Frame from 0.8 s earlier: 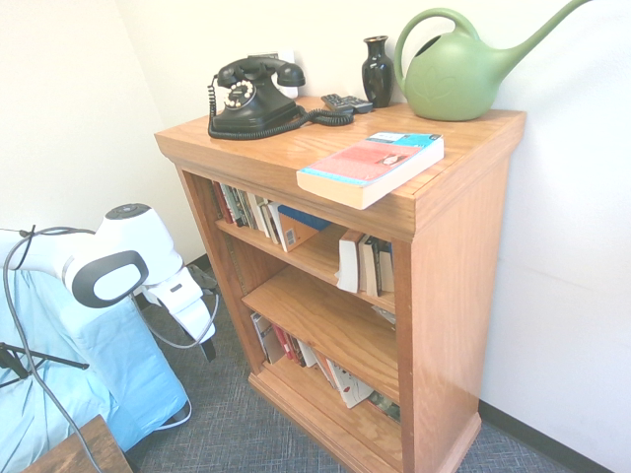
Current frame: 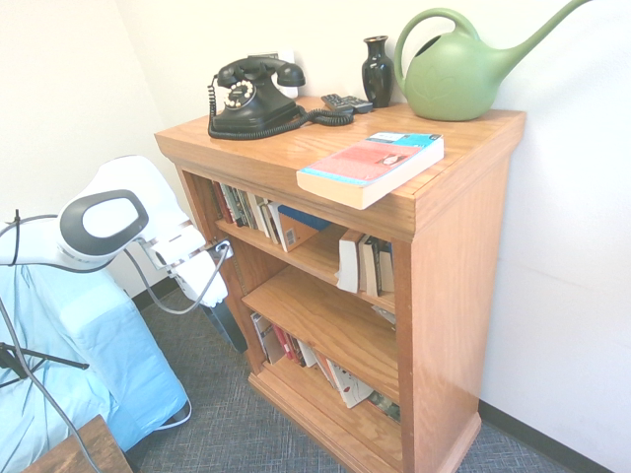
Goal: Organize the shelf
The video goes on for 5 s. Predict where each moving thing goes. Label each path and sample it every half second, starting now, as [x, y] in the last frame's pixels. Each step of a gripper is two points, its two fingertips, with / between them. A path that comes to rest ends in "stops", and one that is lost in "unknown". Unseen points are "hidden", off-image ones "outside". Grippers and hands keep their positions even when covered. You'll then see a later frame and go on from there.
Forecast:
red and blue paperback book: [371, 168] [371, 168] [371, 168] [371, 168] [371, 168] [371, 168] [372, 167] [373, 166] [373, 164] [308, 192] [244, 221]
gripper: [241, 345]/[230, 337] [237, 274]/[239, 296] [253, 218]/[262, 260] [300, 177]/[306, 225] [331, 169]/[334, 217] [347, 162]/[348, 210] [349, 162]/[350, 203] [350, 174]/[350, 197] [349, 182]/[349, 191] [280, 183]/[281, 189] [192, 228]/[193, 230]

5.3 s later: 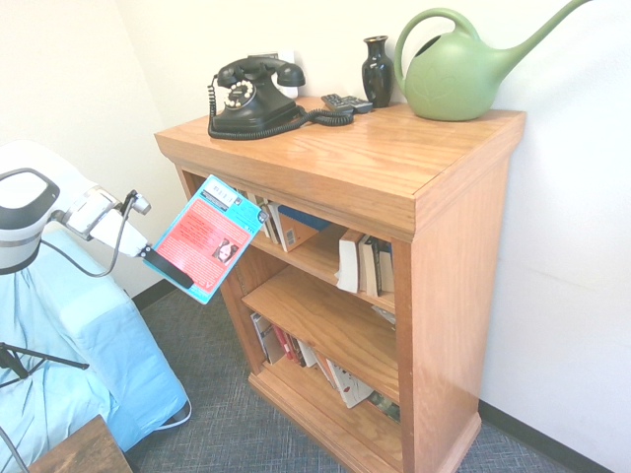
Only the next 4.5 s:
red and blue paperback book: [205, 238] [226, 253] [245, 256] [261, 253] [278, 250] [293, 244] [289, 237] [290, 232] [298, 232] [301, 232]
gripper: [188, 279]/[187, 278] [207, 291]/[205, 290] [227, 298]/[224, 296] [250, 287]/[246, 285] [265, 285]/[261, 283] [280, 272]/[276, 271] [276, 260]/[273, 259] [279, 253]/[275, 252] [280, 249]/[276, 248] [277, 249]/[264, 246]

